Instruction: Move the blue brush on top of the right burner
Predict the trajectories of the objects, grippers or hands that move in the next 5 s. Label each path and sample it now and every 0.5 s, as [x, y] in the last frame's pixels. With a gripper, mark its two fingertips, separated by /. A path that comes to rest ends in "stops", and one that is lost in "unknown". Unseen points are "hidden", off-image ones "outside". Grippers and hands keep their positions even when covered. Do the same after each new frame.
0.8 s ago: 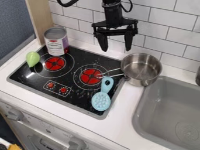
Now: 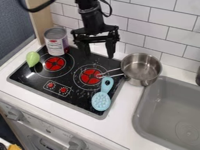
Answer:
blue brush: [102, 95] [102, 95] [102, 95] [102, 95] [111, 93] [112, 93] [101, 103] [87, 90] [91, 67] [100, 46] [100, 47]
black robot gripper: [88, 56]/[111, 58] [82, 78]/[105, 82] [75, 99]/[100, 106] [84, 101]/[108, 108] [94, 105]/[117, 110] [96, 104]/[117, 108] [85, 113]/[106, 120] [74, 101]/[97, 106] [83, 79]/[104, 77] [97, 60]/[114, 50] [101, 60]/[115, 49]

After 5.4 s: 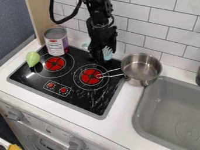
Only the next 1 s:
blue brush: [98, 51] [96, 56] [95, 58]
black robot gripper: [101, 64]/[114, 53] [97, 66]/[111, 57] [97, 67]/[112, 55]

